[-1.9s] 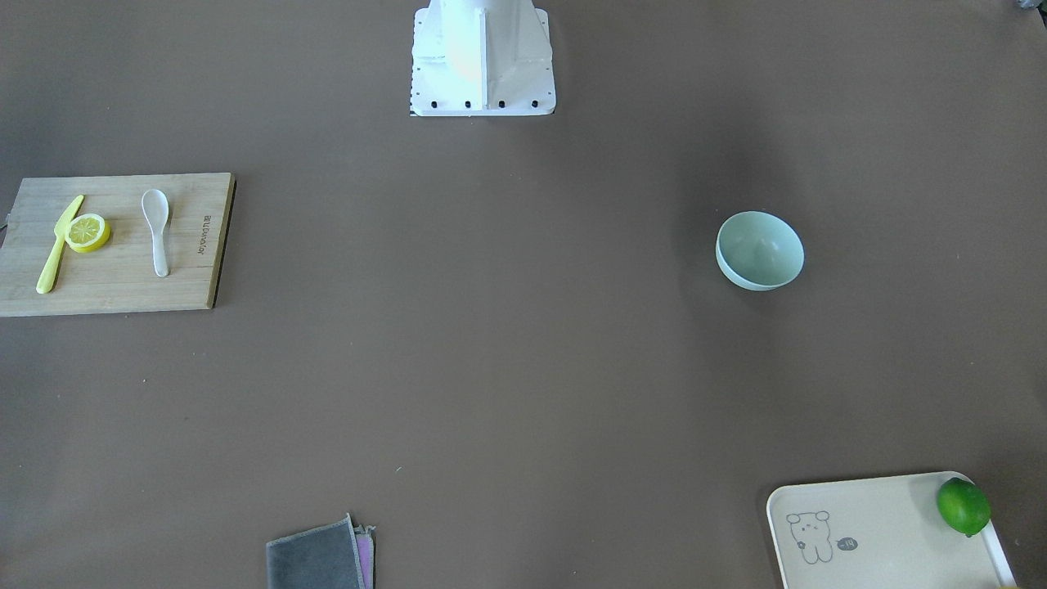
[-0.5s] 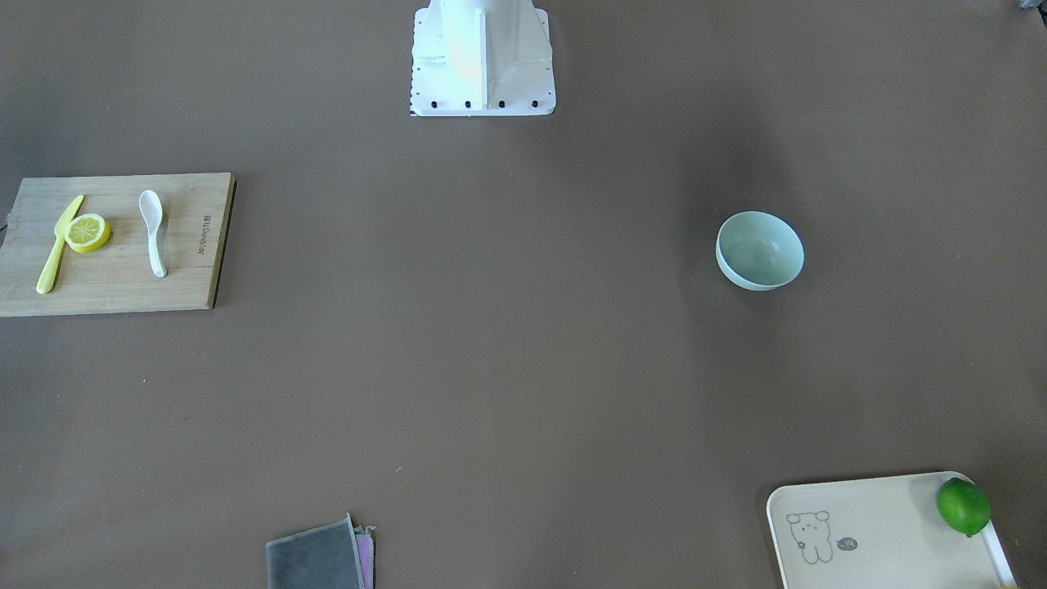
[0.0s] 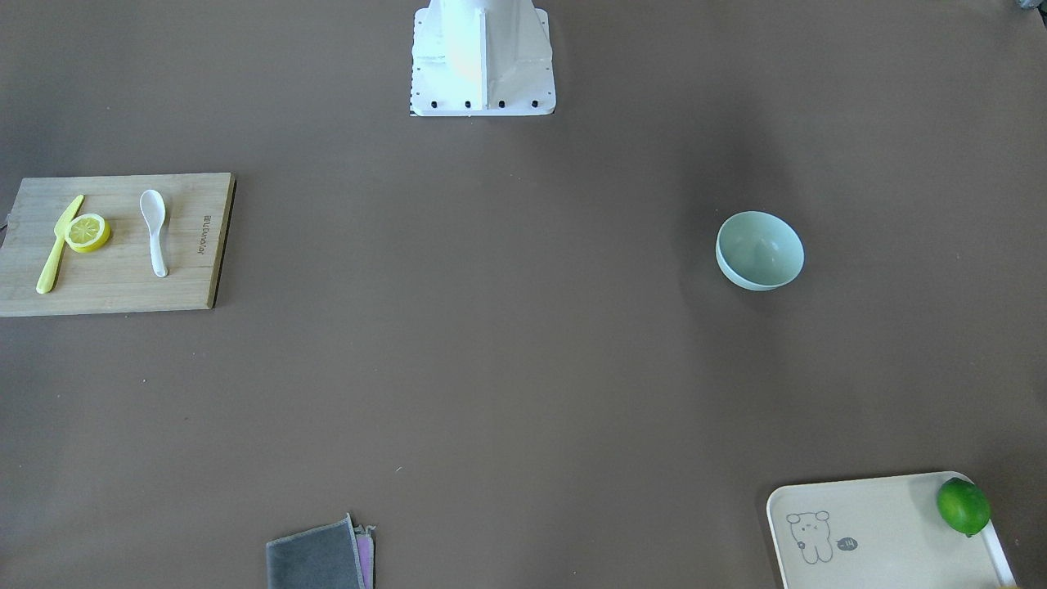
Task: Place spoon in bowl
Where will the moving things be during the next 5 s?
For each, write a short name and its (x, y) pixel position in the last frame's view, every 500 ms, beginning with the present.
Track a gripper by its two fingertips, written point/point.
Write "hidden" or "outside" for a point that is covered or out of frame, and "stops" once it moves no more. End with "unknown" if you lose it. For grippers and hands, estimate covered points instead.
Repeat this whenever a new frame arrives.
pale green bowl: (759, 250) (759, 250) (759, 250) (759, 250) (759, 250) (759, 250) (759, 250) (753, 252) (728, 259) (704, 265) (652, 276)
robot's left gripper: outside outside outside outside/(1014, 224) (966, 262)/(910, 244) (900, 263)/(850, 247) (850, 268)/(800, 253) (826, 267)/(779, 253) (795, 267)/(784, 263) (765, 260)/(763, 260) (658, 292)/(656, 292)

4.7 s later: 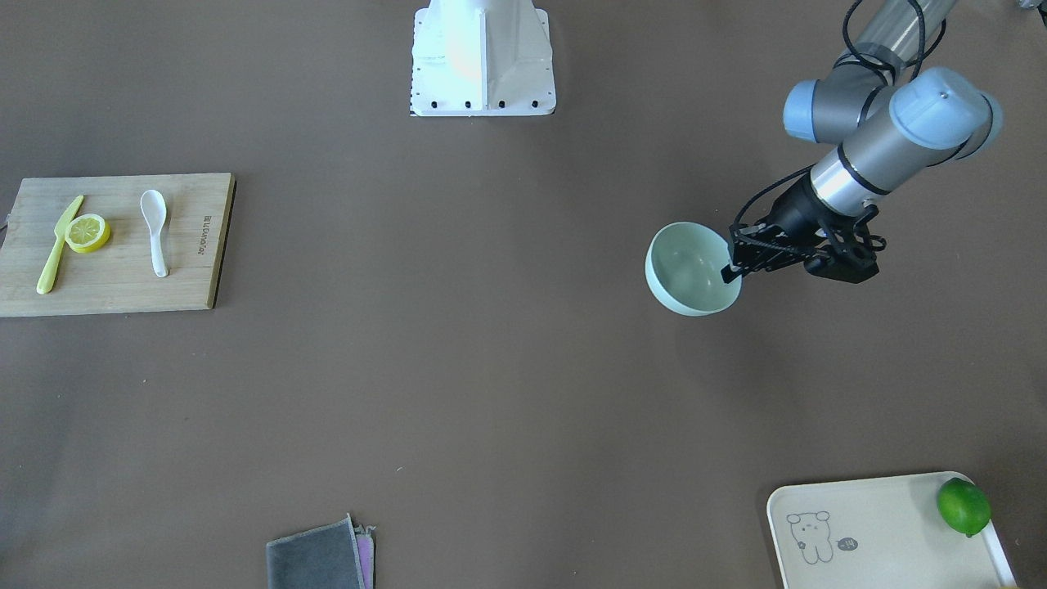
pale green bowl: (692, 268) (616, 282) (541, 296) (488, 306) stops
robot's left gripper: (727, 277)/(725, 277) (597, 287)/(595, 287) (527, 295)/(525, 295) (531, 305)/(528, 305) (552, 297)/(521, 297) (595, 282)/(535, 277) (700, 269)/(633, 259) (728, 278)/(660, 269) stops
robot's right gripper: outside outside (63, 234)/outside (88, 230)/(26, 228) (100, 230)/(38, 228) (128, 225)/(66, 229) (170, 222)/(109, 231) (186, 231)/(127, 240) (187, 248)/(132, 257) (184, 252)/(145, 257) (179, 253)/(160, 255)

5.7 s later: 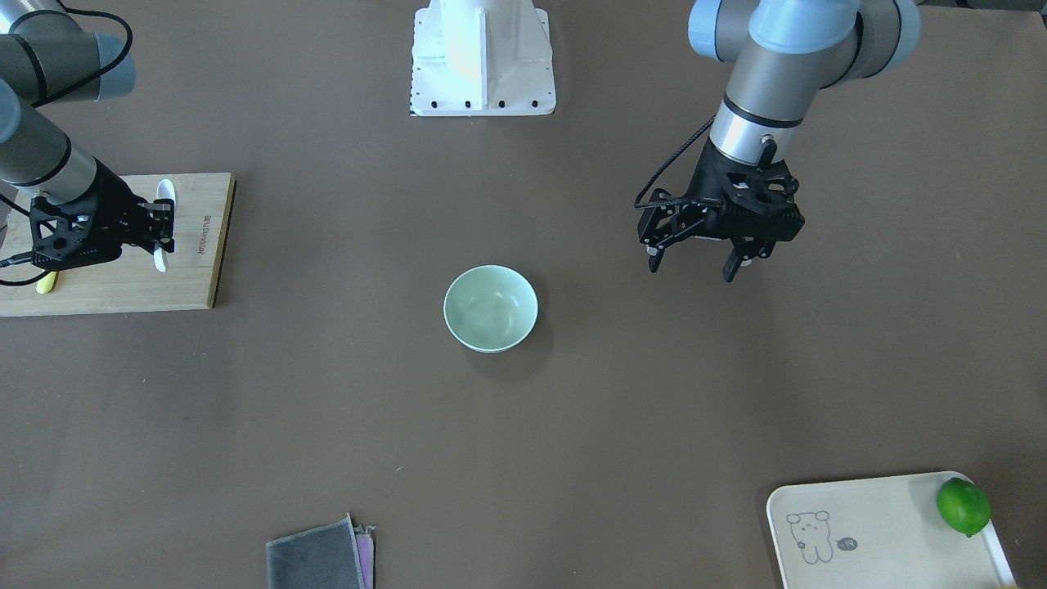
white spoon: (164, 221) (219, 247) (301, 280) (402, 312) (439, 316) (472, 319) (476, 322) (480, 324) stops
robot's left gripper: (724, 278)/(656, 269) (771, 288)/(701, 278) (873, 292)/(801, 281) (910, 288)/(837, 280) (914, 289)/(841, 281) (912, 290)/(839, 281) (912, 294)/(839, 284) (916, 293)/(842, 283) (950, 292)/(875, 286) outside/(982, 277) outside/(1035, 253)
robot's right gripper: (181, 246)/(170, 248) (207, 269)/(194, 271) (298, 314)/(284, 314) (417, 355)/(404, 353) (462, 356)/(450, 354) (472, 353)/(460, 351) (482, 354)/(464, 350) (502, 349)/(440, 338) (343, 327)/(274, 322) (72, 304)/outside outside

